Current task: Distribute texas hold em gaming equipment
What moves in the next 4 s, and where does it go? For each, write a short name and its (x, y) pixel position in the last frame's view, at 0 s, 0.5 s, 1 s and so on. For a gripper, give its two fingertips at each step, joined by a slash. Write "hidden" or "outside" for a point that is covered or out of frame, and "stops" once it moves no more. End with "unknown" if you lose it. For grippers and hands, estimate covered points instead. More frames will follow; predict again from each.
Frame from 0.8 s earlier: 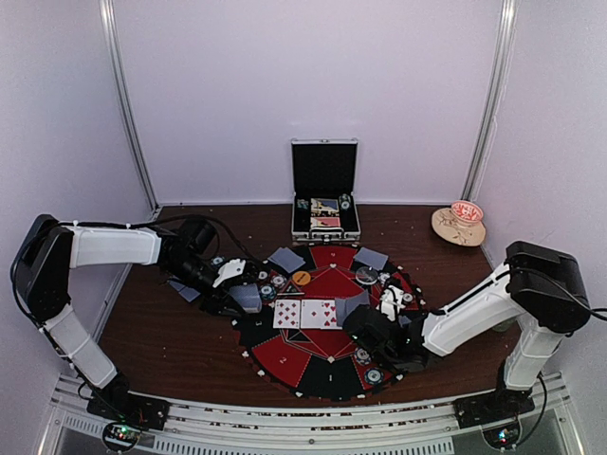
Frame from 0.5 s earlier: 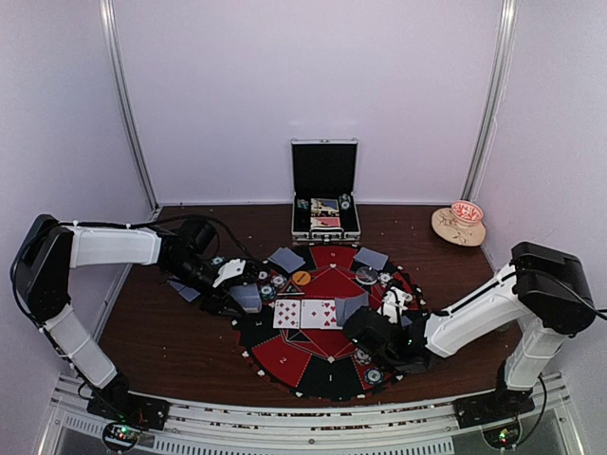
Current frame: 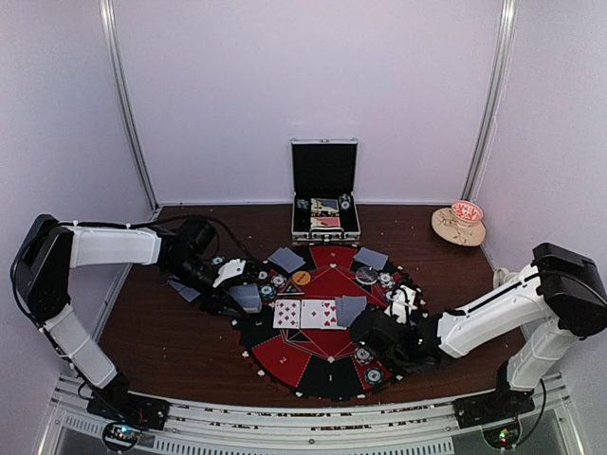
deck of blue-backed cards: (244, 298) (237, 293) (236, 297) (253, 335) (271, 357) (270, 359) stops
robot's left gripper: (250, 302)/(246, 316) (244, 297)/(242, 312) (238, 300)/(236, 314) (257, 338)/(252, 353) (275, 357)/(268, 373) (283, 353)/(267, 385) (254, 289)/(251, 327) (160, 231)/(183, 255) (146, 232)/(171, 253)
robot's right gripper: (368, 307)/(375, 310) (383, 279)/(395, 285) (384, 287)/(399, 291) (396, 285)/(409, 288) (394, 290)/(409, 292) (391, 290)/(408, 292) (405, 269)/(440, 276) (433, 260)/(473, 263) (424, 269)/(466, 268)

